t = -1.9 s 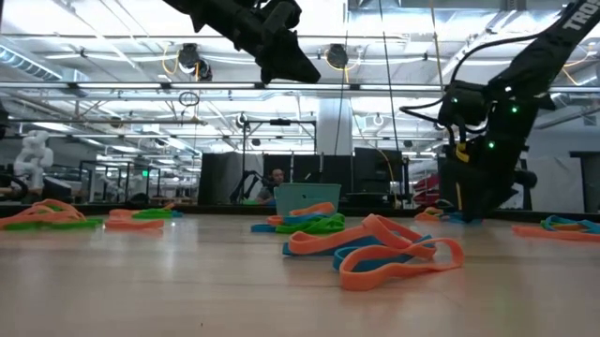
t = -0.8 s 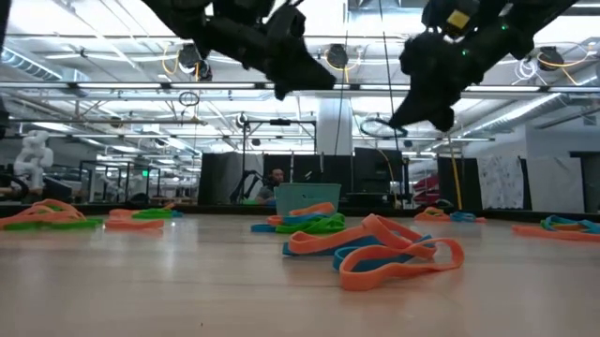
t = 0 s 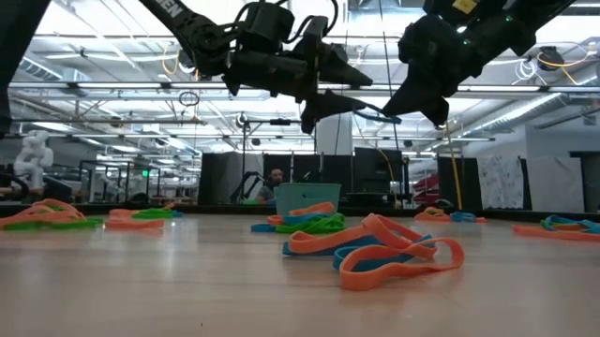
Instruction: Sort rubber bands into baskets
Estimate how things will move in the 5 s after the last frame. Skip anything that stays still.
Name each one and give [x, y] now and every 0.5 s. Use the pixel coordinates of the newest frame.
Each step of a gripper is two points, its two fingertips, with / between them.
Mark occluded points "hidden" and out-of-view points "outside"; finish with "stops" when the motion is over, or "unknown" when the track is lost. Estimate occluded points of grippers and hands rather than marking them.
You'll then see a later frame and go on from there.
blue rubber band: [377, 113] [370, 109] [368, 111] [366, 112] [348, 136] [323, 167] [316, 174] [310, 180] hidden hidden hidden
robot's left gripper: [365, 106]/[371, 84] [367, 107]/[372, 84] [368, 102]/[370, 93] [368, 98]/[368, 98] [357, 113]/[357, 112] [316, 163]/[316, 163] [311, 165]/[313, 165] [307, 163]/[313, 161] [313, 66]/[312, 56] [339, 31]/[335, 10] [272, 186]/[269, 190]
robot's right gripper: [383, 115]/[383, 115] [377, 109]/[377, 109] [377, 108]/[377, 108] [377, 108]/[377, 108] [392, 89]/[393, 99] [404, 100]/[408, 109] [403, 103]/[408, 112] [403, 103]/[408, 112] [403, 94]/[406, 105] [413, 88]/[414, 100] [419, 91]/[419, 103]

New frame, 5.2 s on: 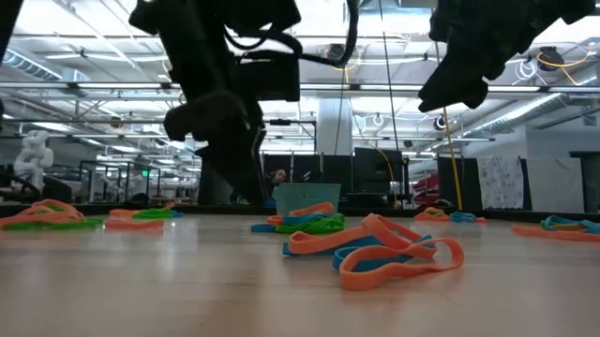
blue rubber band: [275, 227] [275, 227] [273, 227] [270, 212] [279, 159] [291, 160] [305, 160] [308, 168] hidden hidden hidden
robot's left gripper: [262, 203]/[259, 207] [264, 219]/[261, 222] [261, 233]/[259, 236] [251, 202]/[251, 202] [268, 133]/[268, 133] [281, 144]/[281, 144] [293, 148]/[293, 148] [299, 155]/[299, 155] [297, 156]/[299, 157] [224, 157]/[226, 157] [197, 158]/[200, 158]

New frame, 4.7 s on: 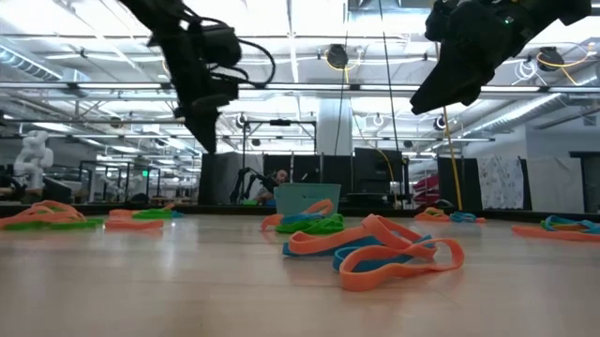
robot's left gripper: [209, 152]/[212, 152] [196, 161]/[199, 162] [209, 163]/[212, 163] [203, 169]/[206, 170] [181, 182]/[184, 183] [179, 180]/[181, 181] [181, 179]/[184, 180] [173, 194]/[175, 195] [178, 205]/[180, 207] [173, 211]/[175, 213] [173, 212]/[175, 213]

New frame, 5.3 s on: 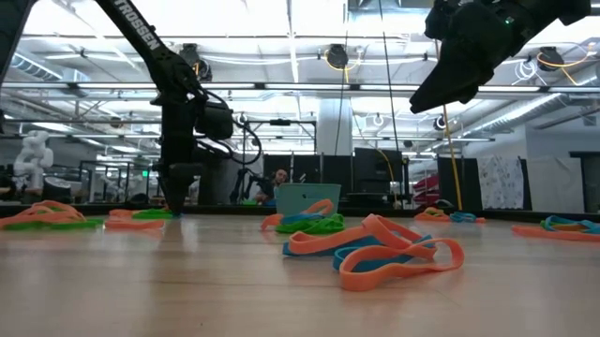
blue rubber band: [174, 214] [174, 214] [175, 213] [215, 190] [199, 214] [199, 214] [199, 214] [199, 214] [202, 209] [205, 204] hidden
orange rubber band: [167, 209] [167, 209] [170, 208] [206, 188] [157, 206] [154, 208] [151, 210] stops
robot's left gripper: [173, 212]/[175, 213] [170, 215]/[172, 217] [177, 211]/[177, 211] [210, 161]/[210, 161] [170, 178]/[171, 179] [181, 177]/[186, 177] [196, 206]/[203, 206] [195, 215]/[202, 216] [197, 215]/[198, 215] [215, 191]/[215, 191] [266, 121]/[266, 121]

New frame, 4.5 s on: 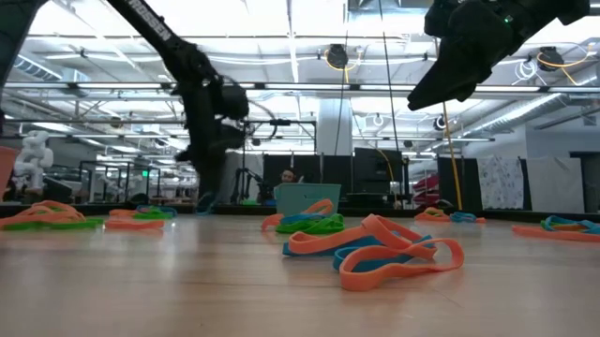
robot's left gripper: [215, 191]/[215, 191] [266, 121]/[266, 121] [302, 141]/[302, 141] [299, 145]/[303, 142] [237, 155]/[240, 153] [181, 179]/[183, 179] [246, 157]/[244, 152] [317, 126]/[313, 118] [288, 219]/[272, 225] [289, 242]/[276, 252] [290, 256]/[283, 261]

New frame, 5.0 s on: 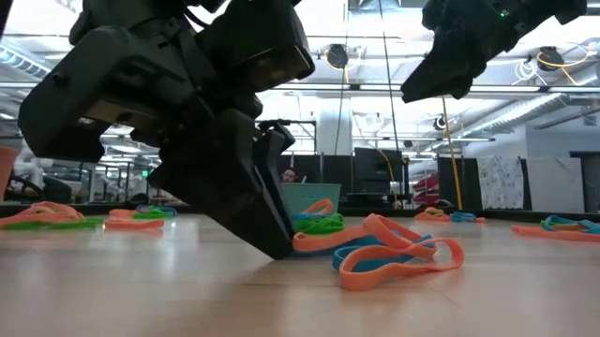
blue rubber band: [336, 246] [329, 191] [323, 136] [315, 135] [307, 169] hidden hidden hidden hidden hidden hidden
orange rubber band: [358, 235] [353, 237] [347, 240] stops
blue rubber band: [572, 225] [572, 225] [572, 225] [572, 225] [572, 225] [572, 225] [572, 225] [572, 225] [572, 225] [573, 225] [562, 214]
robot's left gripper: [290, 256]/[283, 261] [278, 217]/[277, 217] [289, 93]/[289, 93] [300, 146]/[300, 146] [285, 162]/[285, 162] [291, 155]/[295, 154] [315, 137]/[319, 135] [365, 112]/[368, 109] [320, 107]/[324, 107] [325, 97]/[330, 93] [325, 97]/[330, 93]
robot's right gripper: [402, 92]/[403, 101] [444, 75]/[439, 85] [472, 92]/[468, 101] [465, 88]/[460, 96] [467, 88]/[460, 96] [510, 106]/[503, 113] [542, 146]/[533, 152] [569, 194]/[548, 193] [549, 218]/[528, 212] [554, 234]/[537, 228] [528, 209]/[525, 209]

